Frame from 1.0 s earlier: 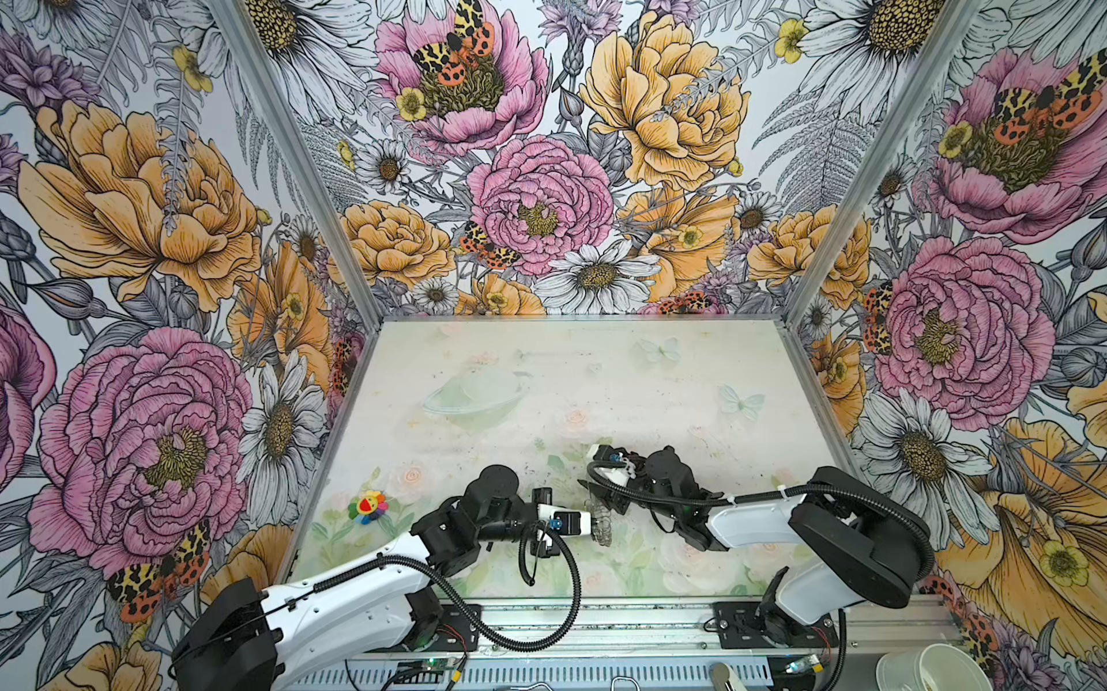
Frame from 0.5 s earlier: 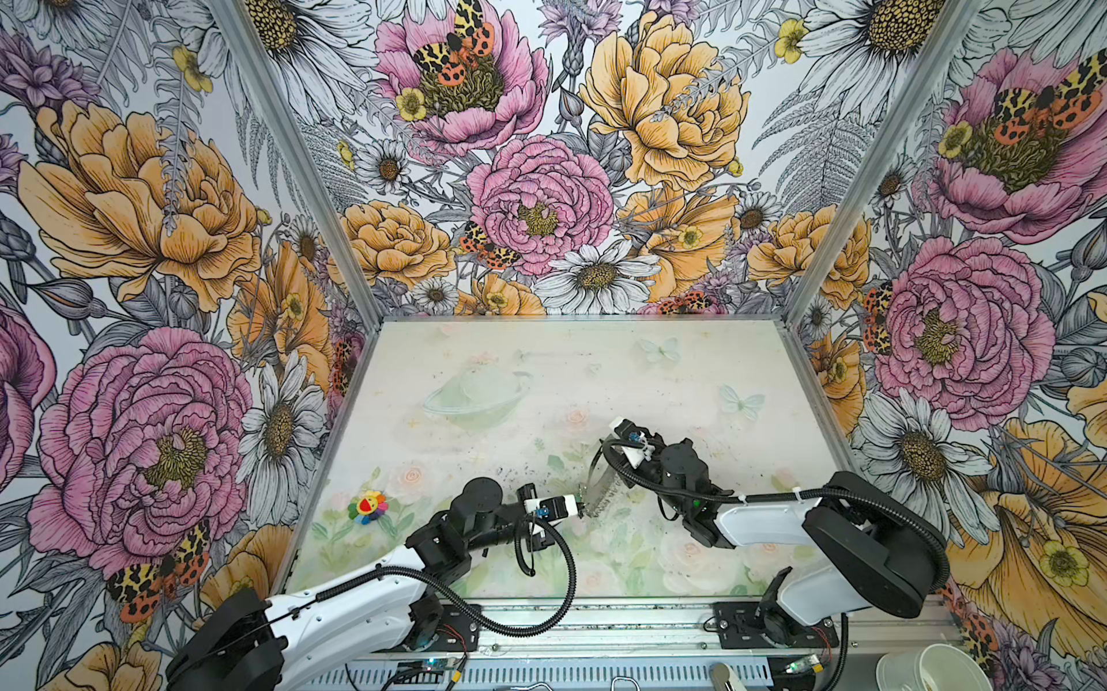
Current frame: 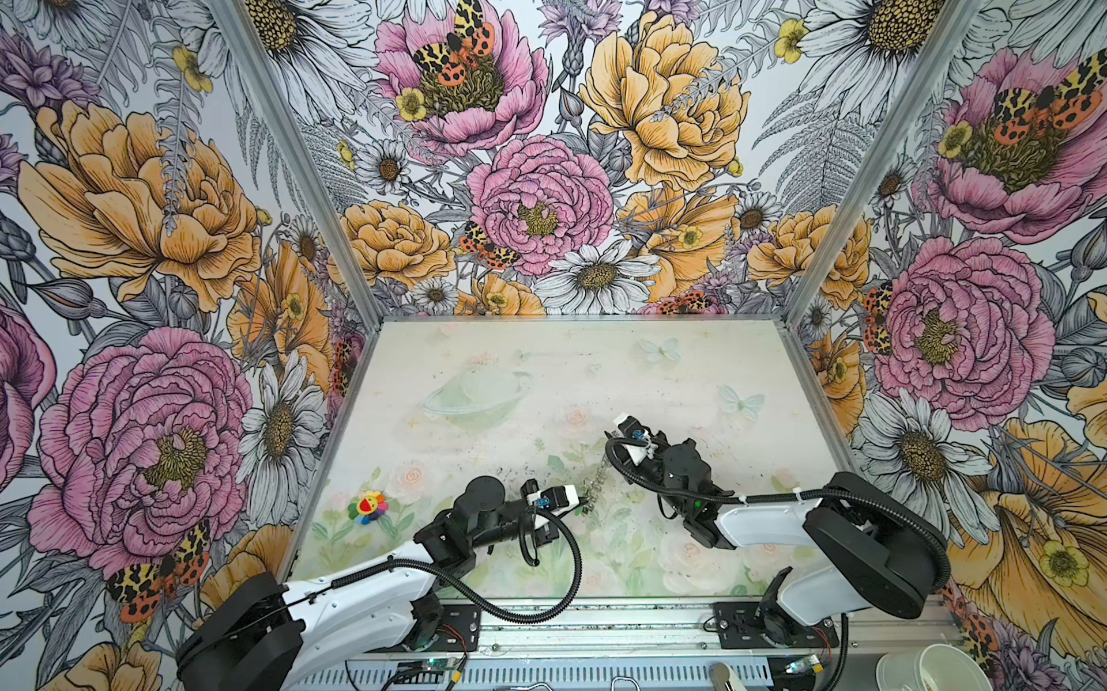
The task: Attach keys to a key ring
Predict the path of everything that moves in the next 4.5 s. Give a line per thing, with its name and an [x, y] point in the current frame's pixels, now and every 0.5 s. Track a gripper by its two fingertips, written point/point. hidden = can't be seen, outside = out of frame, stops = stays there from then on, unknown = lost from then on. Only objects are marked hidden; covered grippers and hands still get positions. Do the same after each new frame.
grey metal key ring plate: [597, 479] [604, 468] [611, 458] [614, 467] [622, 455] [624, 447] stops
key with green tag: [585, 503] [588, 489] [592, 475] [589, 491] [590, 478] [595, 468] stops
robot's left gripper: [586, 501]/[586, 501] [585, 493]/[588, 501] [546, 451]/[563, 472] [509, 439]/[532, 455] [508, 439]/[532, 455] [506, 439]/[531, 454] [425, 413]/[474, 410] [418, 413]/[462, 410] [412, 407]/[454, 402] [413, 401]/[455, 396]
robot's right gripper: [609, 430]/[622, 420] [620, 431]/[627, 426] [633, 407]/[639, 402] [630, 425]/[633, 419] [643, 419]/[648, 410] [650, 427]/[665, 402] [670, 405]/[701, 386] [718, 413]/[757, 410] [717, 402]/[759, 402] [726, 405]/[771, 412]

